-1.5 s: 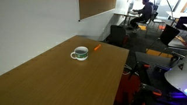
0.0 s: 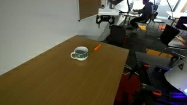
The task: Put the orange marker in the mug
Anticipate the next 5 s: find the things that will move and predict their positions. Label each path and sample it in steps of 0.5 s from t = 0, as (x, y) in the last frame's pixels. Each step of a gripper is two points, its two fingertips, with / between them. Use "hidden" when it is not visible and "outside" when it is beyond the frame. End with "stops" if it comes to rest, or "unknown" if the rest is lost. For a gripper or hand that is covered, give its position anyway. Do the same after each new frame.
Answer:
orange marker: (97, 47) (97, 47) (97, 47) (97, 47) (97, 47) (97, 47) (97, 47) (97, 47) (97, 47) (97, 44) (96, 42)
gripper: (109, 28)/(99, 28) (109, 29)/(99, 28) (107, 33)/(99, 31) (103, 40)/(96, 37) (104, 43)/(97, 40) (103, 45)/(97, 43) (103, 47)/(96, 45) (100, 47)/(97, 46) (99, 47)/(97, 46) (98, 44)/(96, 44) (100, 38)/(98, 38)

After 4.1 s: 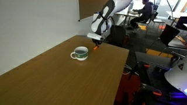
orange marker: (97, 47) (97, 43) (96, 42) (95, 41) (95, 39) (92, 40) (91, 40) hidden hidden hidden (84, 51)
gripper: (98, 47)/(97, 46) (99, 43)/(97, 42) (99, 37)/(97, 37) (98, 38)/(96, 38) (96, 36)/(94, 36) (94, 35)/(92, 35) (92, 37)/(90, 36) (89, 38)/(87, 37) (87, 41)/(85, 41) (85, 44)/(83, 44) (83, 45)/(81, 45)

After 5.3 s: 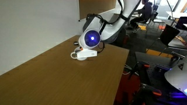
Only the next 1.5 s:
gripper: (82, 44)/(80, 44) (84, 44)/(77, 44) (85, 40)/(75, 40) (88, 32)/(77, 31)

